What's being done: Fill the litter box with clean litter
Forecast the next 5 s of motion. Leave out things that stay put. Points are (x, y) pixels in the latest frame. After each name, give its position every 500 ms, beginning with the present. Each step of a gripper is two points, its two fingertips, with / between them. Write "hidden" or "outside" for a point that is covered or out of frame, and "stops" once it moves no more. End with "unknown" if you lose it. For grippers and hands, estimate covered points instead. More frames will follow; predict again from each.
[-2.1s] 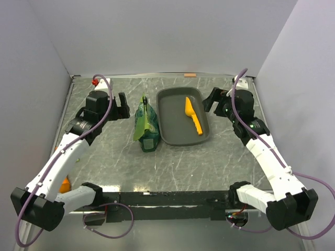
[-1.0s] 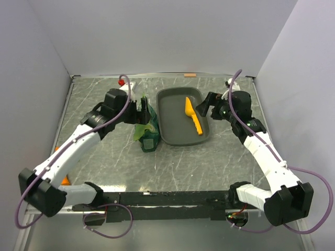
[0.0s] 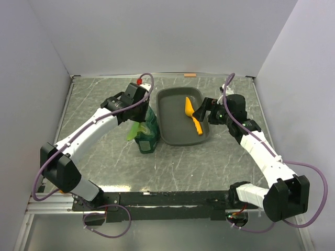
green litter bag: (145, 129) (135, 146) (130, 161) stops
black bag clip: hidden (147, 124) (139, 141) (139, 141) (139, 141) (139, 141) (139, 141) (138, 143) (152, 143) (183, 138) (215, 133)
robot's left gripper: (143, 118)/(143, 118) (135, 131)/(135, 131) (142, 140)/(142, 140) (134, 115)/(140, 123) (110, 120)/(128, 120) (99, 127)/(119, 119) (96, 127)/(116, 119) (96, 127)/(116, 119) (100, 125)/(120, 119) (107, 123)/(127, 120) (114, 123)/(134, 122)
robot's right gripper: (193, 114)/(207, 116) (193, 117)/(207, 118) (189, 124)/(203, 120) (172, 139)/(182, 125) (155, 146)/(154, 124) (144, 150)/(138, 131) (140, 149)/(136, 134) (138, 143)/(138, 143) (151, 138)/(151, 138) (184, 116)/(185, 115) (221, 121)/(222, 121)

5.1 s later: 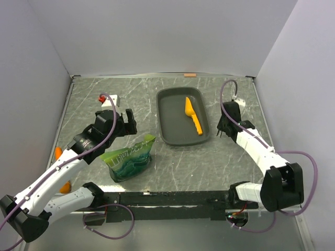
black bag clip: (220, 132) (221, 139) (222, 139) (222, 139) (222, 139) (222, 139) hidden hidden hidden hidden hidden
robot's left gripper: (115, 124)/(135, 123) (117, 124)/(136, 124) (114, 125)/(133, 125) (107, 131)/(127, 127) (102, 138)/(120, 129) (100, 147)/(117, 136) (99, 148)/(115, 136) (99, 148)/(116, 137) (97, 145)/(113, 134) stops
robot's right gripper: (223, 125)/(224, 126) (221, 134)/(225, 136) (217, 124)/(227, 128) (176, 104)/(187, 100) (153, 118)/(159, 116) (140, 132)/(144, 130) (135, 141)/(139, 140) (132, 145)/(133, 145) (129, 147)/(129, 147) (130, 145)/(133, 143) (131, 144)/(135, 143)

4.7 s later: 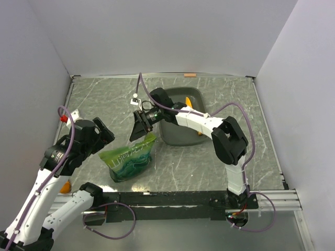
green litter bag: (129, 159) (129, 159) (129, 160) (129, 160) (129, 159) (130, 157) (131, 157) (132, 154) (138, 143) (142, 135) (142, 135)
robot's left gripper: (95, 146)/(112, 134) (95, 145)/(112, 134) (95, 146)/(112, 135) (95, 146)/(112, 135) (97, 145)/(114, 135) (110, 136)/(126, 133) (118, 140)/(128, 140) (126, 137)/(126, 137) (137, 124)/(137, 124) (137, 114)/(137, 114) (138, 115)/(138, 115)
robot's right gripper: (130, 141)/(132, 139) (132, 146)/(136, 144) (125, 150)/(127, 150) (123, 151)/(123, 151) (130, 144)/(130, 144) (132, 140)/(132, 140) (133, 139)/(133, 139) (137, 136)/(138, 134) (160, 126)/(166, 117) (170, 130)/(178, 121) (162, 128)/(169, 116)

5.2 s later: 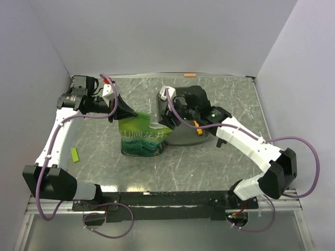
robot's left gripper: (138, 115)/(138, 115) (135, 115)/(135, 115) (135, 114)/(135, 114) (135, 115)/(135, 115) (135, 119)/(135, 121) (118, 99)/(130, 112) (107, 106)/(123, 111) (99, 119)/(116, 118) (94, 125)/(111, 122) stops
robot's right gripper: (159, 122)/(163, 113) (157, 120)/(157, 120) (153, 124)/(153, 124) (151, 126)/(151, 126) (151, 137)/(152, 127) (151, 140)/(152, 124) (162, 117)/(172, 100) (183, 108)/(197, 104) (186, 120)/(198, 118) (189, 125)/(200, 124) (195, 126)/(199, 125)

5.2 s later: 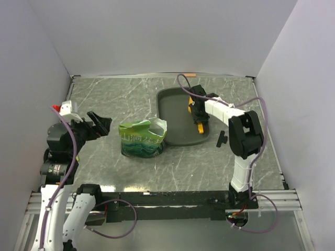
yellow scoop: (195, 113) (181, 101) (163, 117) (152, 122) (147, 119) (147, 118) (147, 115) (147, 114) (147, 117) stops
robot's left gripper: (93, 122)/(110, 119) (94, 105)/(111, 101) (117, 119)/(127, 113) (121, 120)/(129, 114) (126, 120)/(129, 117) (128, 119)/(128, 119) (126, 116)/(127, 116) (127, 109)/(127, 109) (128, 113)/(129, 114) stops
robot's right gripper: (197, 123)/(201, 123) (186, 110)/(190, 106) (178, 124)/(181, 119) (168, 120)/(170, 116) (160, 116)/(161, 112) (161, 113)/(162, 110) (160, 125)/(172, 107) (170, 109)/(183, 96) (176, 111)/(180, 105) (176, 118)/(175, 112) (171, 121)/(170, 117)

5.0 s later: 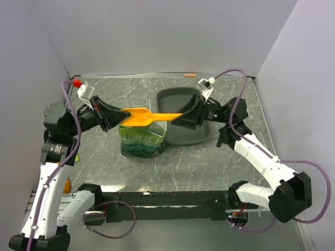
green litter bag: (142, 138) (142, 138) (142, 138) (142, 138) (142, 138) (142, 138) (142, 138) (143, 139) (144, 140) (144, 142) (142, 145)
yellow scoop: (148, 117) (148, 117) (147, 117) (155, 114) (175, 118) (183, 130) (183, 130) (174, 123) (166, 124) (162, 130) (159, 136)
robot's left gripper: (130, 113)/(130, 113) (130, 113)/(130, 113) (130, 113)/(130, 113) (122, 109)/(132, 120) (133, 108)/(145, 122) (131, 112)/(142, 126) (136, 125)/(139, 129) (138, 131)/(138, 131) (133, 130)/(133, 130) (138, 138)/(138, 138) (134, 142)/(134, 142)
robot's right gripper: (171, 121)/(170, 117) (169, 119)/(168, 115) (167, 120)/(166, 117) (172, 118)/(172, 115) (189, 126)/(191, 124) (196, 137)/(199, 134) (194, 136)/(197, 134) (188, 125)/(191, 123) (175, 125)/(178, 123) (170, 130)/(173, 128) (163, 136)/(167, 135)

